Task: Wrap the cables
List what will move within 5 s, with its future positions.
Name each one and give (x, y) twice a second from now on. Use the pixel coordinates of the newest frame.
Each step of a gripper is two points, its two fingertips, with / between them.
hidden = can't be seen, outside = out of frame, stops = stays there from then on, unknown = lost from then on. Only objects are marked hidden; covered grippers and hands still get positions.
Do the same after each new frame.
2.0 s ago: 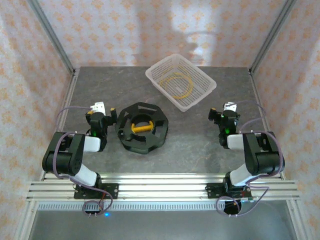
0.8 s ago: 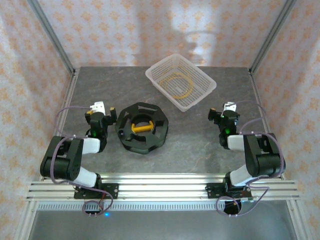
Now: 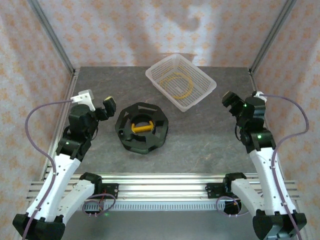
white perforated plastic basket: (181, 83) (183, 83) (186, 83) (192, 85) (214, 100) stops
black spool with yellow handle: (142, 127) (142, 127) (142, 127) (142, 127) (142, 127) (142, 127) (148, 126) (135, 110) (128, 106) (130, 106) (131, 107)
yellow cable: (178, 85) (180, 85) (183, 85) (189, 88) (210, 104) (207, 106) stops
robot's left gripper: (90, 103)/(110, 98) (95, 122)/(110, 113) (102, 127)/(115, 117) (105, 127)/(117, 117) (109, 129)/(121, 119) (114, 128)/(124, 118) (126, 124)/(128, 121) (124, 100)/(124, 100) (125, 95)/(125, 95) (126, 96)/(136, 95) (123, 94)/(143, 92)
robot's right gripper: (229, 95)/(244, 107) (194, 96)/(212, 102) (170, 105)/(184, 102) (183, 106)/(185, 106) (191, 115)/(195, 115) (195, 108)/(215, 111) (200, 115)/(219, 120) (201, 114)/(220, 120) (201, 116)/(220, 122) stops

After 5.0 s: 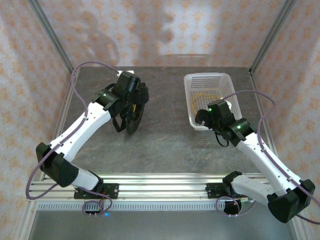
yellow cable: (207, 106) (207, 106) (207, 106) (207, 106) (207, 106) (207, 107) (210, 103) (213, 95) (203, 98) (183, 102) (173, 108)
robot's left gripper: (123, 94)/(143, 92) (122, 92)/(142, 91) (106, 103)/(127, 101) (106, 112)/(127, 111) (110, 111)/(130, 111) (111, 111)/(131, 110) (109, 111)/(130, 110) (113, 112)/(132, 111) (127, 104)/(142, 101) (161, 88)/(174, 82) (164, 80)/(178, 67)
robot's right gripper: (201, 116)/(219, 123) (201, 116)/(219, 123) (209, 101)/(219, 105) (215, 108)/(220, 111) (214, 109)/(218, 112) (214, 111)/(220, 114) (218, 107)/(218, 107) (226, 84)/(226, 84) (216, 87)/(216, 87) (199, 92)/(199, 92) (190, 97)/(190, 97)

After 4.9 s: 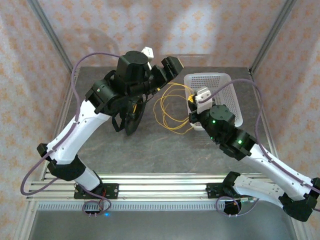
yellow cable: (173, 107) (174, 109) (175, 109) (183, 110) (184, 111) (183, 111) (182, 111) (182, 110) (178, 106) (175, 107) (173, 109)
robot's left gripper: (165, 78)/(179, 65) (160, 88)/(174, 76) (164, 89)/(175, 80) (167, 84)/(170, 81) (173, 79)/(173, 79) (157, 89)/(171, 74) (177, 94)/(187, 83) (187, 89)/(187, 89) (183, 84)/(183, 84) (180, 86)/(180, 86) (178, 89)/(178, 89)
robot's right gripper: (191, 96)/(191, 96) (188, 97)/(188, 97) (188, 99)/(188, 99) (188, 102)/(188, 102) (186, 106)/(186, 106) (191, 103)/(191, 103) (190, 103)/(190, 103) (191, 103)/(191, 103) (189, 106)/(205, 102) (195, 104)/(204, 106) (189, 103)/(196, 106)

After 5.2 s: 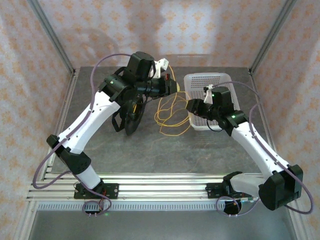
yellow cable: (173, 109) (175, 116) (165, 121) (154, 126) (143, 131) (140, 131) (136, 131) (135, 130) stops
robot's left gripper: (178, 89)/(178, 89) (164, 90)/(175, 86) (119, 88)/(140, 83) (97, 110)/(115, 102) (108, 113)/(124, 105) (101, 113)/(118, 105) (103, 111)/(120, 105) (105, 111)/(123, 106) (108, 113)/(123, 111) (111, 111)/(124, 109) (113, 110)/(123, 108)
robot's right gripper: (187, 105)/(191, 107) (187, 107)/(187, 107) (181, 116)/(181, 116) (164, 119)/(164, 119) (149, 120)/(149, 120) (144, 122)/(144, 122) (140, 121)/(140, 121) (137, 121)/(137, 121) stops

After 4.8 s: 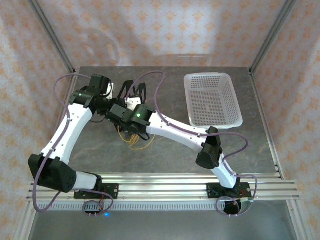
black spool with yellow handle: (130, 106) (130, 106) (129, 106) (123, 98) (124, 92) (129, 90) (137, 96) (142, 110) (147, 121) (147, 125) (144, 121)
yellow cable: (134, 130) (134, 130) (133, 132) (135, 134) (149, 125) (161, 114) (162, 107) (164, 104) (167, 102) (168, 98) (170, 95)
robot's left gripper: (111, 110)/(123, 108) (113, 110)/(122, 109) (116, 110)/(119, 109) (114, 108)/(115, 108) (112, 96)/(113, 96) (115, 100)/(115, 100) (121, 105)/(121, 105) (127, 117)/(127, 117) (132, 127)/(132, 127) (132, 130)/(132, 130) (131, 125)/(132, 125)
robot's right gripper: (136, 121)/(136, 121) (136, 121)/(136, 121) (136, 123)/(136, 123) (139, 124)/(139, 124) (165, 116)/(165, 116) (190, 102)/(190, 102) (193, 90)/(193, 90) (196, 85)/(196, 85) (194, 81)/(194, 81) (195, 76)/(195, 76) (190, 77)/(190, 77)

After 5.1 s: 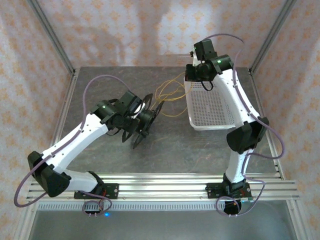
black spool with yellow handle: (143, 120) (135, 113) (131, 107) (131, 107) (131, 106) (129, 102) (126, 94) (122, 87) (124, 77) (129, 71) (127, 71)
yellow cable: (170, 95) (172, 97) (167, 95) (165, 95) (163, 95) (155, 99) (144, 108) (133, 116) (135, 120) (143, 119) (149, 114)
robot's left gripper: (131, 123)/(131, 123) (128, 112)/(128, 113) (124, 106)/(125, 106) (125, 107)/(125, 108) (126, 108)/(126, 108) (125, 97)/(125, 97) (120, 93)/(121, 93) (113, 90)/(113, 90) (114, 80)/(115, 80) (119, 78)/(119, 78) (116, 77)/(117, 77)
robot's right gripper: (189, 76)/(189, 76) (181, 82)/(181, 82) (180, 82)/(180, 82) (183, 73)/(184, 73) (175, 74)/(175, 74) (165, 84)/(165, 84) (149, 101)/(149, 101) (141, 113)/(141, 113) (135, 115)/(135, 115) (146, 118)/(146, 118) (154, 110)/(154, 110)

